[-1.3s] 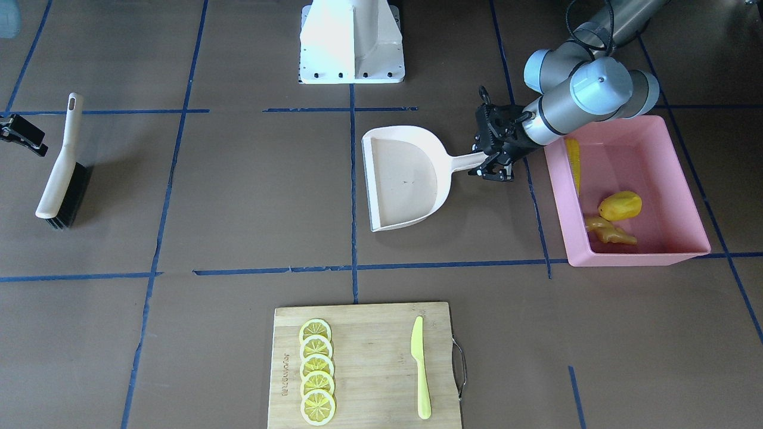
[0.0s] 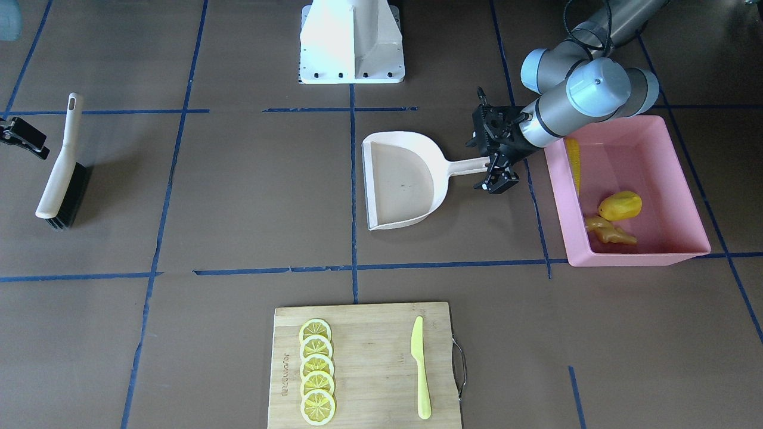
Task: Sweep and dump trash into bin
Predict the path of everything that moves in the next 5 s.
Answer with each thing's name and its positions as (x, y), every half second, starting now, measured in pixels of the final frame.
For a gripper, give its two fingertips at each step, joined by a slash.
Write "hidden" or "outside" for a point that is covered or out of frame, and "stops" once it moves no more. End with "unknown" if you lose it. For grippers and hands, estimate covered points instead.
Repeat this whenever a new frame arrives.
robot's left gripper: (475, 189)/(468, 152) (490, 188)/(479, 148) (547, 171)/(522, 131) (656, 167)/(611, 140) (749, 158)/(698, 148) outside/(760, 149) outside outside outside outside outside
robot's right gripper: (46, 155)/(0, 149) (43, 155)/outside (6, 158)/outside outside outside outside outside outside outside outside outside

